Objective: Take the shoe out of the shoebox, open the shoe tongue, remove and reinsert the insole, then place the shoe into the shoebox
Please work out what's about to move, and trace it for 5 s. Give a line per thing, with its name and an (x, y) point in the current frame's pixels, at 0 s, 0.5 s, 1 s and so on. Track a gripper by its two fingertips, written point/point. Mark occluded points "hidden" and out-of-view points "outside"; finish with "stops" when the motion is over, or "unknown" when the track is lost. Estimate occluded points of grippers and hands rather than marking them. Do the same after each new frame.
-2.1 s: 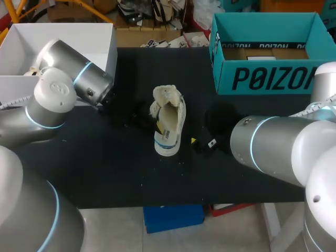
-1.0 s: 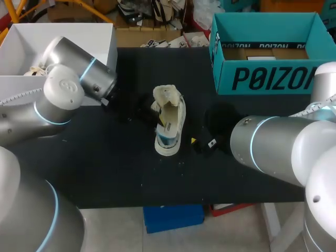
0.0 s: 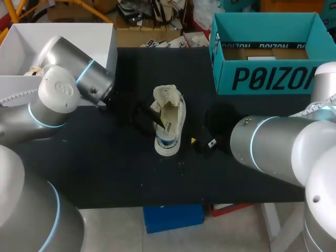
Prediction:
robot's left gripper: (165, 128)/(159, 135) (163, 133)/(162, 133) (166, 129)/(165, 130) (164, 130)/(163, 130) (169, 129)/(169, 130) (172, 136)/(168, 138) (172, 121)/(159, 128) (162, 131)/(162, 131) (167, 136)/(167, 136) (171, 140)/(171, 140) (171, 128)/(171, 128)

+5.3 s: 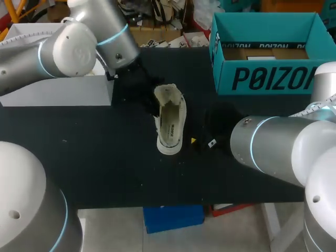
robot's left gripper: (160, 116)/(160, 116) (151, 106)/(139, 114) (151, 101)/(131, 120) (141, 93)/(128, 114) (135, 92)/(132, 111) (136, 88)/(138, 96) (154, 79)/(154, 79) (169, 84)/(169, 84) (167, 99)/(167, 99) (166, 96)/(166, 96) (163, 105)/(163, 105)

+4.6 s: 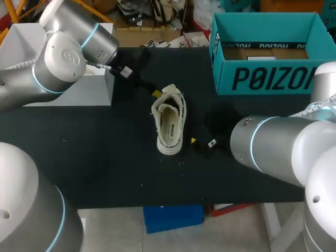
robot's left gripper: (161, 95)/(161, 95) (165, 106)/(165, 106) (164, 111)/(164, 111) (155, 93)/(155, 93) (141, 93)/(142, 96) (140, 88)/(143, 101) (141, 89)/(143, 102) (149, 93)/(148, 109) (143, 101)/(132, 123) (145, 105)/(126, 125) (147, 106)/(128, 117)

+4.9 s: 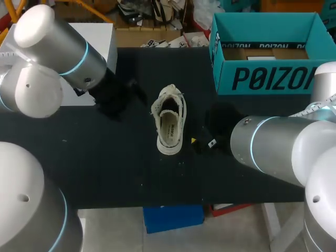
black and cream canvas sneaker: (170, 119) (170, 119) (170, 119) (170, 119) (170, 119) (170, 119) (170, 119) (169, 113) (164, 84) (142, 52) (100, 39)
cream and blue insole: (171, 122) (171, 122) (171, 122) (171, 122) (171, 122) (171, 122) (171, 122) (169, 116) (164, 88) (160, 61) hidden
robot's left gripper: (147, 104)/(125, 118) (150, 108)/(135, 111) (153, 113)/(145, 110) (159, 110)/(147, 108) (159, 114)/(147, 113) (162, 118)/(151, 118) (161, 120)/(153, 121) (160, 117)/(159, 117) (157, 86)/(156, 86) (128, 46)/(128, 47) (81, 36)/(81, 37)

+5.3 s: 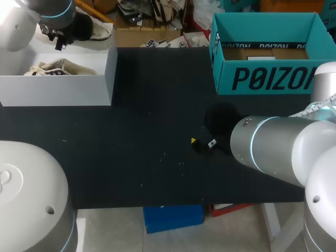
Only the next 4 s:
black and cream canvas sneaker: (75, 31) (76, 30) (75, 28) (66, 23) (65, 30) (64, 38) (64, 45) (65, 50) (67, 55)
robot's left gripper: (72, 39)/(72, 40) (75, 38)/(75, 38) (74, 35)/(73, 36) (63, 30)/(63, 31) (58, 37)/(58, 38) (62, 47)/(62, 48) (66, 54)/(66, 54) (68, 59)/(68, 60) (69, 50)/(68, 56)

